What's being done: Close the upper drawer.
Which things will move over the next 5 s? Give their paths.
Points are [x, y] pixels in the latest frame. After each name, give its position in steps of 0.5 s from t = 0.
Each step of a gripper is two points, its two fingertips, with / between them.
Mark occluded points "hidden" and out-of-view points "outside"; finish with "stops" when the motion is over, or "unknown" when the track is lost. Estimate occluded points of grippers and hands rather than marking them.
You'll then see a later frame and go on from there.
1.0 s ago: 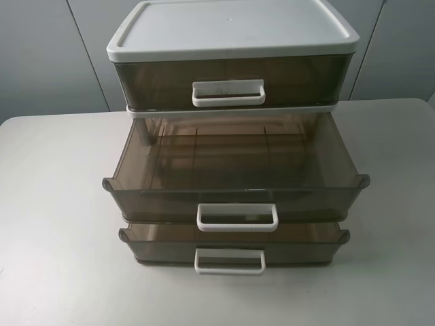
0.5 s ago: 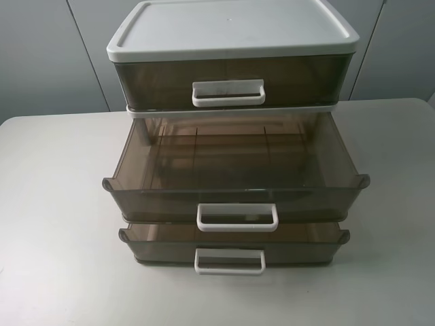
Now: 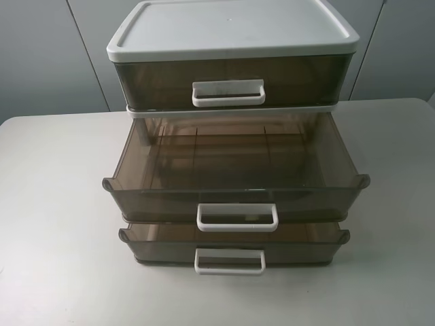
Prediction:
translucent brown drawer with white handle: [236, 172] [236, 172] [236, 172] [236, 172] [236, 172] [236, 172] [236, 172] [236, 171] [235, 167] [233, 153] [234, 146]
black robot gripper: outside outside outside outside [346, 117]/[326, 196] [252, 207]/[243, 315] [231, 228]/[224, 325] [222, 230]/[220, 325] [227, 215]/[225, 316] [229, 185]/[225, 280] [241, 161]/[238, 250]

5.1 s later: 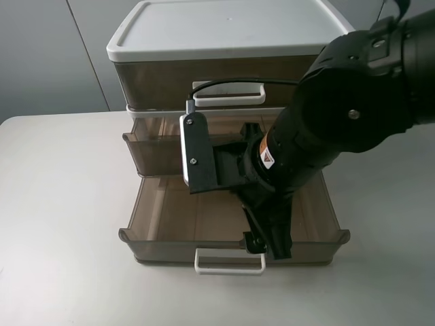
translucent brown drawer with white handle: [234, 144] [233, 139] [232, 134] stops
black robot gripper: [243, 156]/[241, 243] [240, 145]/[239, 230] [237, 134]/[237, 216] [233, 133]/[233, 214] [235, 135]/[235, 212] [255, 137]/[252, 215] [322, 137]/[309, 230] outside outside outside outside

